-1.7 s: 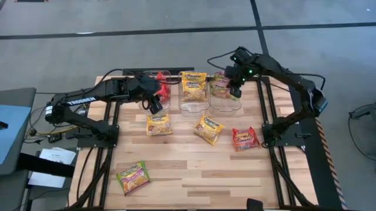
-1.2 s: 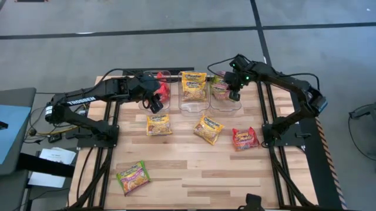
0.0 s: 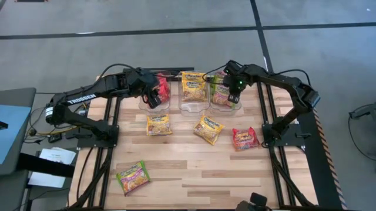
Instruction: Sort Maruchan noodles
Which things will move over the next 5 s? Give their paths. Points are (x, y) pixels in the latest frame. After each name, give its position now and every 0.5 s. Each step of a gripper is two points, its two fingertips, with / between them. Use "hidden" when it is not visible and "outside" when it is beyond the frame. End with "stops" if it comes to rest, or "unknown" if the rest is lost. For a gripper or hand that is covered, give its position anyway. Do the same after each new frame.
robot's left gripper: (156, 84)/(159, 89) (152, 84)/(156, 89) (139, 88)/(143, 93) (132, 94)/(136, 99) (130, 102)/(133, 108) (131, 103)/(133, 110) (131, 102)/(133, 109) stops
robot's right gripper: (231, 93)/(233, 89) (232, 87)/(235, 82) (232, 104)/(235, 99) (230, 122)/(233, 117) (226, 133)/(231, 130) (213, 139)/(218, 137) (214, 131)/(218, 128) (223, 123)/(226, 121) (219, 127)/(223, 126) (205, 132)/(209, 129) (209, 131)/(212, 126)

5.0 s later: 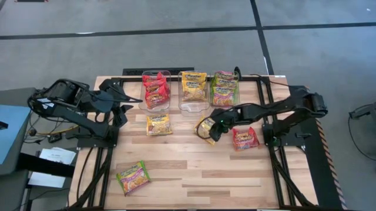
yellow noodle packet: (209, 129) (209, 129) (209, 129) (207, 127) (204, 121) (197, 93) (195, 73) (191, 86) hidden hidden (192, 93)
robot's right gripper: (209, 131)/(212, 126) (209, 137)/(213, 132) (210, 137)/(210, 136) (211, 137)/(211, 137) (208, 134)/(208, 134) (203, 102)/(203, 102) (204, 78)/(204, 78) (205, 91)/(205, 91) (202, 95)/(202, 94) (201, 95)/(200, 93) (199, 96)/(200, 93)

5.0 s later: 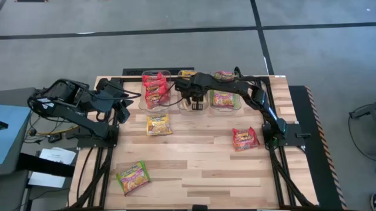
robot's left gripper: (130, 96)/(133, 101) (130, 96)/(133, 101) (130, 95)/(133, 101) (130, 95)/(133, 101) (130, 95)/(133, 100) (130, 95)/(133, 100) (130, 95)/(133, 100) (130, 95)/(133, 100) (130, 97)/(133, 103) (126, 103)/(129, 109) (130, 114)/(132, 120)
robot's right gripper: (199, 97)/(199, 93) (198, 100)/(199, 97) (194, 108)/(194, 105) (194, 110)/(195, 107) (193, 108)/(193, 106) (195, 106)/(196, 104) (195, 98)/(196, 96) (195, 96)/(197, 95) (200, 97)/(201, 96) (202, 103)/(202, 101) (225, 118)/(227, 116)

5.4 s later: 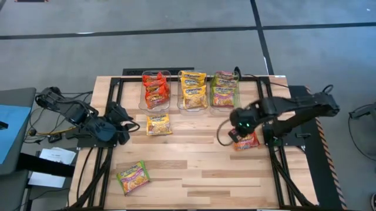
red noodle packet: (245, 139) (245, 139) (245, 139) (245, 139) (244, 139) (239, 142) (222, 148) (204, 135) (197, 121) (193, 110) (193, 111)
robot's left gripper: (134, 119)/(137, 125) (135, 122)/(137, 128) (138, 123)/(139, 129) (139, 123)/(140, 129) (139, 123)/(140, 129) (139, 123)/(141, 129) (139, 121)/(141, 126) (147, 102)/(152, 107) (164, 103)/(168, 107) (179, 105)/(183, 109) (186, 106)/(189, 110)
robot's right gripper: (237, 135)/(239, 133) (246, 150)/(249, 148) (246, 147)/(255, 142) (242, 141)/(250, 135) (241, 144)/(245, 141) (238, 146)/(238, 146) (220, 150)/(221, 150) (207, 138)/(207, 138) (196, 119)/(197, 118) (195, 114)/(195, 113) (195, 114)/(195, 113)

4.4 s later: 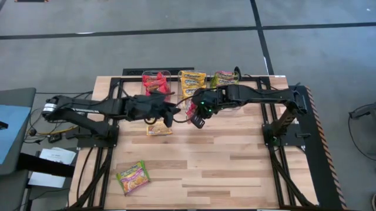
red noodle packet: (193, 110) (193, 111) (193, 112) (193, 113) (192, 113) (191, 113) (173, 107) (151, 100) (153, 99) (157, 96) (158, 97)
robot's left gripper: (177, 104)/(181, 109) (185, 106)/(189, 110) (190, 106)/(193, 110) (191, 108)/(193, 112) (192, 110)/(193, 112) (192, 111)/(192, 111) (174, 108)/(174, 108) (149, 99)/(149, 99) (149, 98)/(149, 98) (154, 93)/(154, 93) (157, 92)/(157, 92)
robot's right gripper: (195, 114)/(195, 113) (195, 114)/(195, 113) (195, 116)/(195, 116) (194, 115)/(194, 115) (194, 115)/(194, 114) (194, 115)/(196, 113) (191, 115)/(193, 110) (190, 112)/(192, 106) stops

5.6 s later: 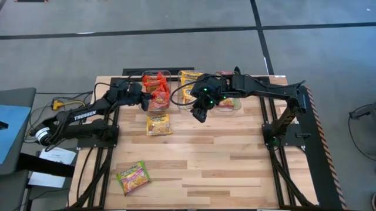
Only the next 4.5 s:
robot's left gripper: (153, 95)/(154, 96) (153, 95)/(155, 97) (150, 90)/(153, 93) (153, 92)/(156, 94) (164, 90)/(165, 93) (166, 105)/(165, 109) (156, 110)/(153, 114) (142, 113)/(138, 118) stops
robot's right gripper: (191, 112)/(193, 107) (191, 112)/(193, 107) (191, 112)/(193, 107) (191, 112)/(193, 107) (197, 115)/(199, 110) (210, 131)/(212, 125) (204, 138)/(205, 132) (183, 135)/(183, 128) (162, 124)/(161, 113) (151, 122)/(151, 112)

